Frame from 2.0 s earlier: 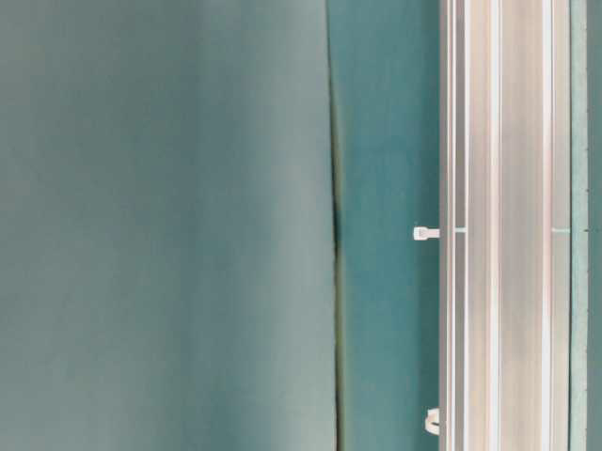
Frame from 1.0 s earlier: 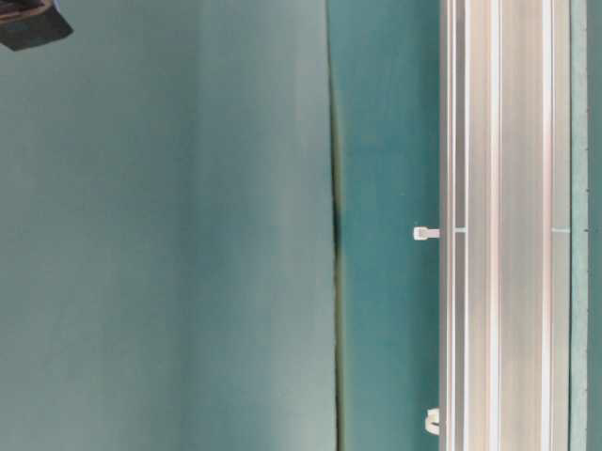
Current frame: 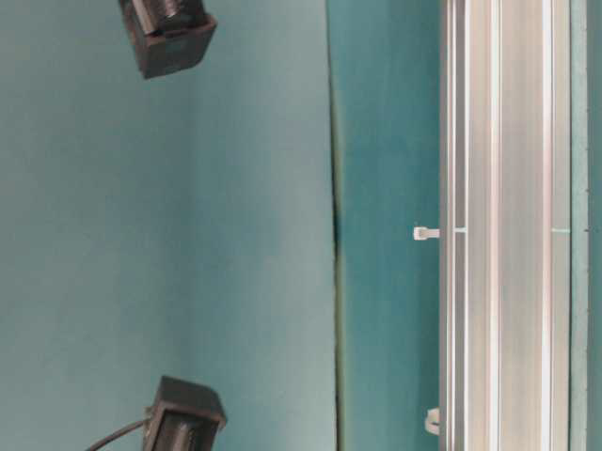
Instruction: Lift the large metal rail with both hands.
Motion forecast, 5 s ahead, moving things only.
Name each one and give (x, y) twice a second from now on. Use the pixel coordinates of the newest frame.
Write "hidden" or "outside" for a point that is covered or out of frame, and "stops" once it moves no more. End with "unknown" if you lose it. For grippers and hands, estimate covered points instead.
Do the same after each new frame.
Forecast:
large metal rail: (505, 227) (505, 227) (505, 227) (505, 227) (494, 227) (364, 223) (258, 221) (123, 220) (38, 224) hidden hidden

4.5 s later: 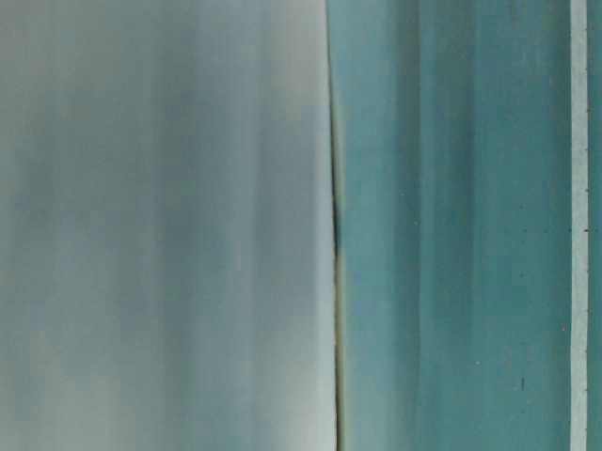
large metal rail: hidden hidden hidden (275, 224) (326, 225) (411, 226) (481, 228) (495, 228) (503, 227) stops

